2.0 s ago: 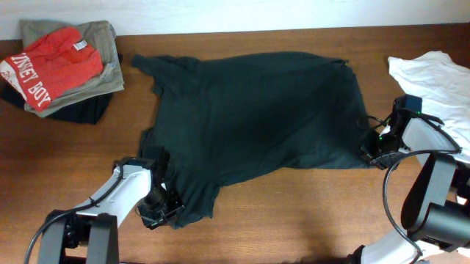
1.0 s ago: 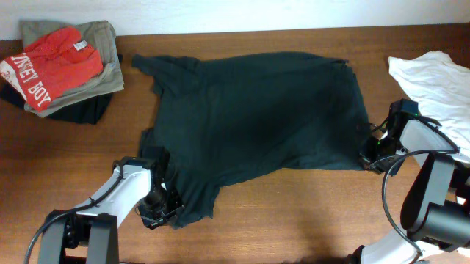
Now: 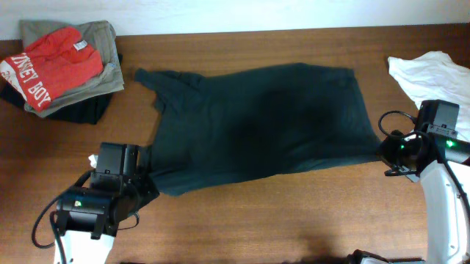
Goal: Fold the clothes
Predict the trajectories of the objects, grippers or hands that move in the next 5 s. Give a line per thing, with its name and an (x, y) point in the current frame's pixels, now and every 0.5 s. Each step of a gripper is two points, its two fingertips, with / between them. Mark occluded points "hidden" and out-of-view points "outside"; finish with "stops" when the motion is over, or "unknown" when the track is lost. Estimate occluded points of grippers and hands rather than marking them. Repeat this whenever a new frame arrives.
dark green T-shirt: (254, 124) (251, 114) stops
robot's left gripper: (142, 191)/(142, 191) (143, 140)/(143, 140) (149, 123)/(150, 122) (126, 105)/(160, 91) (175, 117)/(201, 108) (171, 112)/(193, 102) (177, 110)/(180, 108) stops
robot's right gripper: (388, 157)/(389, 157) (384, 129)/(384, 129) (356, 116)/(357, 117) (366, 79)/(397, 97) (314, 99)/(342, 111) (309, 104)/(338, 115) (310, 106)/(339, 117) (329, 76)/(359, 84) (337, 70)/(359, 75) (340, 69)/(355, 74) (344, 70)/(357, 74)

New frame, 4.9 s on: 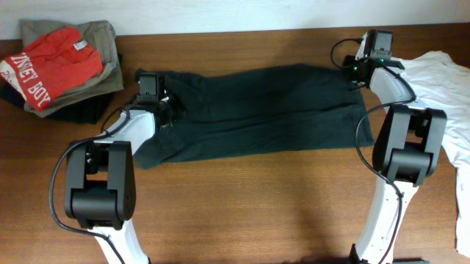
dark green T-shirt: (250, 115) (250, 115) (250, 117) (250, 124) (250, 127) (250, 127) (249, 127) (249, 128) stops
robot's left gripper: (179, 108)/(179, 108) (179, 108)/(179, 108) (171, 102)/(171, 102) (150, 138)/(150, 138) (141, 162)/(164, 152) (165, 134)/(166, 134) (137, 146)/(137, 145) (93, 150)/(93, 150) (105, 151)/(131, 133) (104, 156)/(131, 137) (105, 158)/(132, 139)
robot's right gripper: (343, 68)/(356, 72) (350, 72)/(351, 72) (360, 69)/(360, 69) (358, 94)/(358, 94) (349, 105)/(381, 114) (334, 105)/(342, 107) (337, 120)/(337, 120) (344, 103)/(358, 108) (365, 101)/(396, 110) (361, 109)/(383, 117) (342, 120)/(345, 121)

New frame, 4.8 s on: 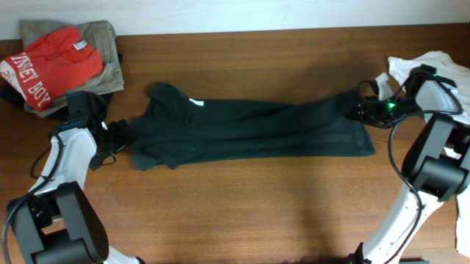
dark green T-shirt: (248, 129) (241, 129) (234, 129) (227, 130) (226, 130) (226, 130) (226, 130) (225, 130) (237, 127) (248, 124) (252, 122)
robot's left gripper: (104, 158)/(132, 139) (106, 162)/(133, 142) (105, 159)/(133, 140) (105, 159)/(133, 139) (105, 159)/(133, 140) (105, 160)/(133, 140) (106, 162)/(134, 143) (106, 162)/(134, 143) (106, 162)/(133, 142) (106, 161)/(134, 141) (152, 114)/(174, 102)
robot's right gripper: (346, 116)/(358, 121) (357, 119)/(358, 120) (306, 114)/(306, 114) (247, 120)/(272, 118) (301, 109)/(310, 111) (249, 135)/(256, 135) (265, 86)/(273, 87) (226, 119)/(231, 119) (292, 103)/(293, 103) (314, 113)/(317, 114) (303, 82)/(333, 90)

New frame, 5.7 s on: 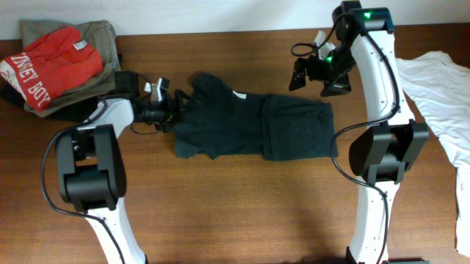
dark green T-shirt: (252, 122) (227, 124) (200, 124) (200, 124) (220, 125) (220, 125) (220, 125) (220, 125) (220, 125) (220, 125) (227, 129)
robot's left gripper: (188, 120)/(201, 105) (184, 125)/(185, 125) (130, 108)/(130, 108) (206, 93)/(207, 93) (250, 117)/(255, 118) (237, 85)/(270, 94) (183, 104)/(213, 105) (211, 113)/(211, 113) (190, 103)/(220, 104) (205, 115)/(205, 115) (229, 130)/(229, 130)
robot's right gripper: (290, 89)/(320, 95) (294, 91)/(326, 94) (323, 53)/(358, 52) (342, 52)/(378, 54) stops

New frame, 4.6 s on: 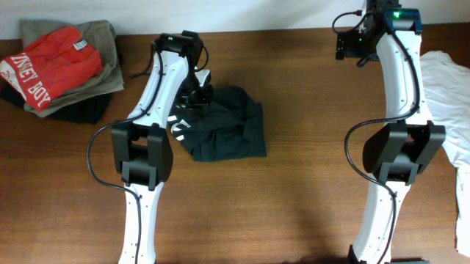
dark green T-shirt: (220, 125) (228, 130) (228, 129) (227, 128) (227, 128) (227, 128) (231, 129) stops
robot's left gripper: (204, 116)/(204, 116) (235, 133)/(235, 133) (208, 115)/(222, 117) (205, 124)/(225, 122) (205, 112)/(224, 111) (223, 103)/(227, 103) (257, 124)/(257, 124) (232, 112)/(254, 118) (238, 112)/(262, 114) (250, 109)/(255, 109) (285, 140)/(286, 141)

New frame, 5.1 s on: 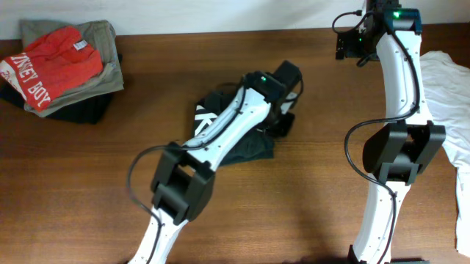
dark green T-shirt: (234, 130) (241, 133) (248, 139) stops
robot's left gripper: (277, 134)/(282, 136) (249, 124)/(265, 126) (269, 150)/(269, 150) (241, 106)/(270, 114) (243, 102)/(265, 107) (229, 102)/(242, 109) (247, 89)/(247, 89) (266, 73)/(266, 73) (291, 101)/(299, 105) (255, 105)/(289, 118) (255, 140)/(277, 149)

